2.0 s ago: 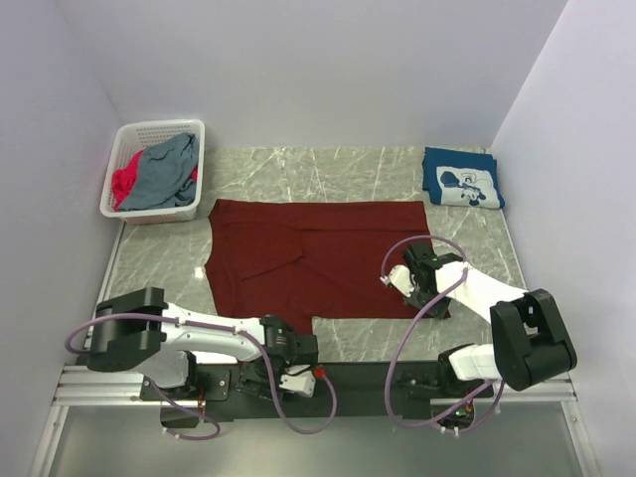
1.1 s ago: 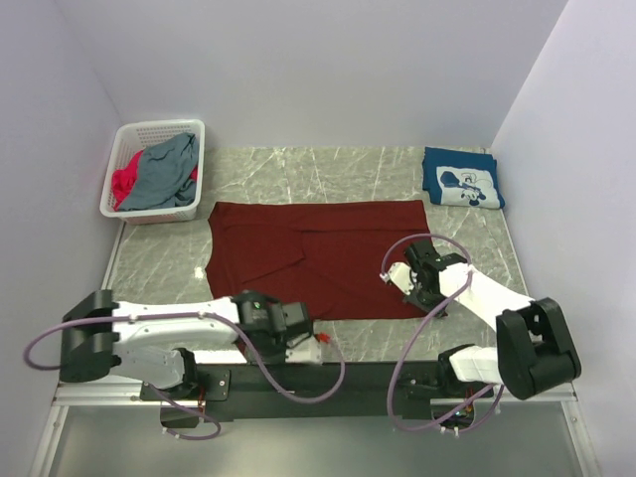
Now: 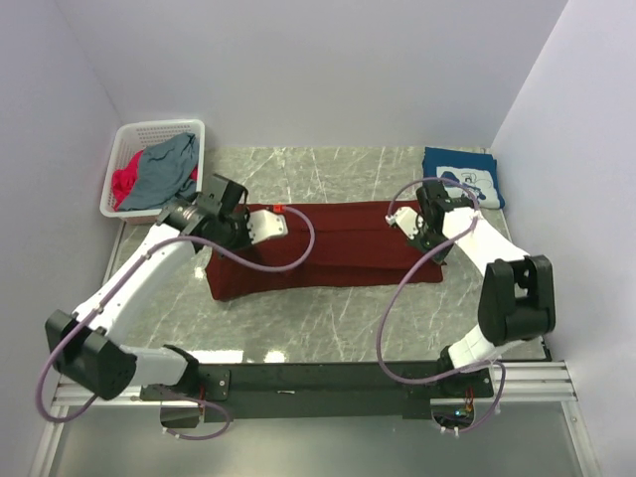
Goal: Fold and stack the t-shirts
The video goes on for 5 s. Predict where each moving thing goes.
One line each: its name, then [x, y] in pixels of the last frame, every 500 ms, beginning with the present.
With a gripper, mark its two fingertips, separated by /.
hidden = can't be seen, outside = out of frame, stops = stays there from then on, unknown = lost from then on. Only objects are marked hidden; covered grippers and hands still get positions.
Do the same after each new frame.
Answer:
robot's left gripper: [234, 246]/[234, 246] [235, 230]/[235, 230] [232, 216]/[237, 226] [206, 227]/[221, 237] [208, 278]/[225, 286] [215, 286]/[215, 286] [196, 269]/[209, 273] [231, 266]/[231, 266] [227, 266]/[227, 266] [244, 197]/[244, 197] [262, 216]/[262, 216]
robot's right gripper: [437, 262]/[437, 262] [433, 246]/[433, 246] [425, 242]/[438, 227] [436, 254]/[449, 248] [426, 268]/[442, 264] [437, 272]/[437, 272] [436, 301]/[449, 295] [434, 256]/[438, 254] [421, 287]/[423, 285] [369, 314]/[372, 310] [387, 273]/[390, 270]

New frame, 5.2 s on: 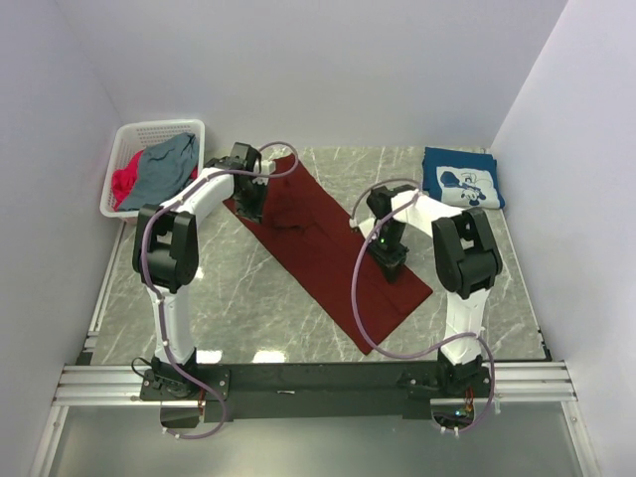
dark red t-shirt: [324, 249] [321, 277] [320, 267] [320, 260] [320, 259] [320, 255] [320, 248] stops
robot's left gripper: [261, 223]/[261, 223] [259, 223]/[259, 223] [272, 210]/[272, 210] [277, 189]/[291, 193] [290, 201]/[295, 201] [291, 207]/[296, 206] [294, 202]/[299, 200] [291, 208]/[299, 205] [289, 233]/[295, 231] [294, 237]/[300, 234] [280, 226]/[297, 221]
robot's right gripper: [388, 283]/[391, 281] [356, 339]/[360, 335] [340, 286]/[344, 281] [340, 220]/[346, 217] [331, 217]/[336, 217] [337, 210]/[343, 212] [346, 193]/[353, 198] [352, 198]/[356, 202] [340, 224]/[343, 226] [345, 222]/[347, 224] [351, 203]/[360, 208]

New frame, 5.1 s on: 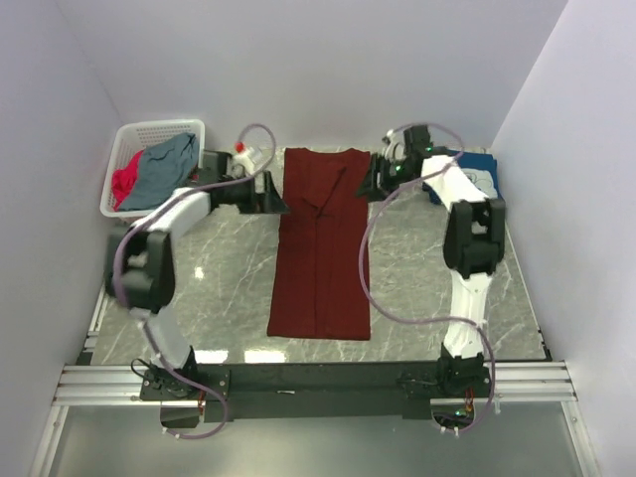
robot's left gripper: [269, 212]/[288, 211] [233, 207]/[254, 235] [268, 294]/[266, 331] [278, 330]/[272, 345] [276, 328]/[269, 345] [276, 327]/[269, 345] [276, 329]/[268, 347] [275, 330]/[267, 348] [280, 324]/[273, 339] [279, 325]/[278, 327] [281, 329]/[281, 329]
robot's right gripper: [354, 195]/[365, 199] [380, 220]/[398, 200] [365, 310]/[369, 277] [367, 344]/[363, 327] [364, 350]/[359, 335] [359, 350]/[355, 338] [355, 342]/[353, 329] [352, 339]/[351, 332] [349, 331]/[349, 331] [355, 331]/[355, 331] [358, 331]/[358, 331]

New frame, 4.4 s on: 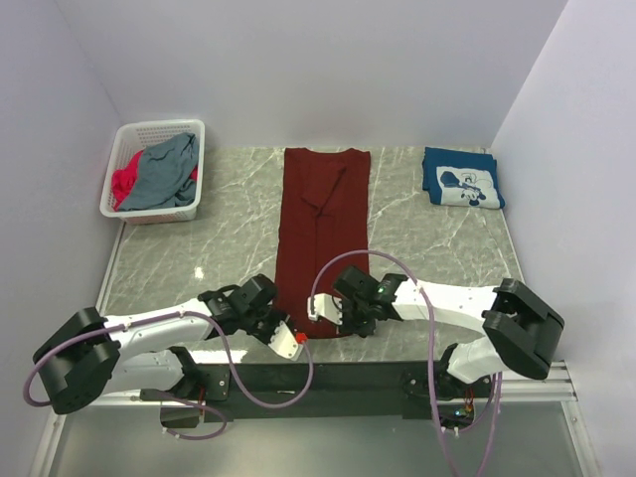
dark red t-shirt: [322, 244] [323, 247] [324, 232] [325, 220] [325, 215] stops
robot's left gripper: [281, 323]/[279, 327] [282, 332]/[282, 332] [281, 282]/[281, 282] [282, 247]/[282, 247] [284, 226]/[284, 226] [286, 221]/[286, 221] [281, 202]/[283, 220] [267, 242]/[269, 261] [279, 263]/[279, 279] [283, 256]/[283, 268] [281, 266]/[281, 267]
robot's right gripper: [354, 331]/[354, 331] [356, 332]/[356, 332] [360, 286]/[360, 286] [357, 238]/[357, 238] [357, 223]/[357, 223] [358, 222]/[358, 222] [359, 225]/[366, 202] [359, 255]/[362, 238] [364, 281]/[366, 265] [361, 273]/[362, 258] [363, 270]/[363, 270]

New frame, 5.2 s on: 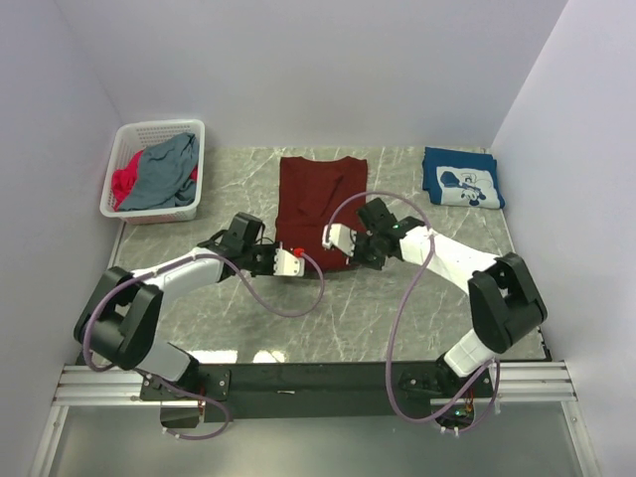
dark red t-shirt: [321, 215] [321, 222] [325, 244] [325, 242] [325, 273] [320, 302] stops
robot's left gripper: [279, 263]/[279, 264] [277, 284]/[277, 285] [274, 273]/[274, 274] [286, 225]/[286, 225] [283, 252]/[283, 253] [276, 277]/[276, 295] [311, 271]/[310, 287] [318, 283]/[318, 290] [318, 288]/[318, 295] [316, 292]/[316, 292] [317, 283]/[317, 283]
robot's right gripper: [363, 263]/[363, 263] [370, 275]/[370, 275] [376, 276]/[376, 276] [370, 228]/[370, 228] [367, 248]/[367, 248] [362, 266]/[367, 260] [343, 253]/[344, 254] [339, 251]/[340, 251] [330, 253]/[331, 253] [322, 263]/[322, 263] [320, 276]/[320, 277]

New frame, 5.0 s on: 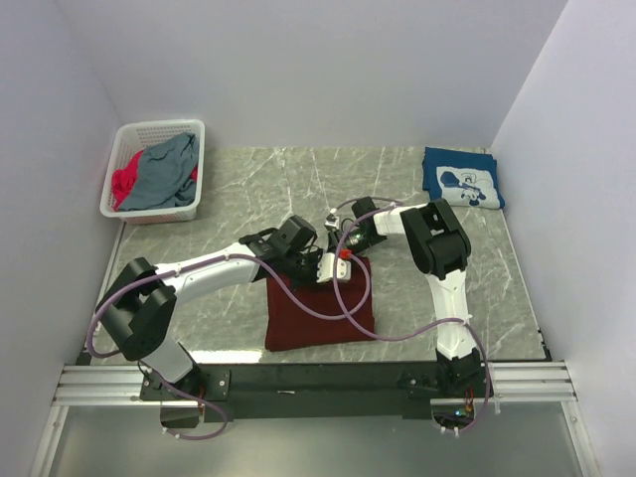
robot's left gripper: [317, 282]/[317, 282] [315, 264]/[315, 264] [313, 272]/[313, 272] [315, 270]/[315, 270] [318, 259]/[318, 259] [318, 252]/[319, 253] [313, 241]/[314, 259] [279, 231]/[287, 248] [271, 238]/[281, 244] [270, 241]/[281, 244] [276, 251]/[285, 254]
robot's right gripper: [320, 276]/[320, 277] [320, 277]/[321, 278] [324, 274]/[325, 274] [317, 272]/[318, 272] [316, 273]/[316, 273] [317, 275]/[318, 276] [323, 261]/[329, 261] [352, 226]/[360, 223] [360, 259]/[366, 257] [358, 264]/[366, 262] [359, 268]/[366, 267]

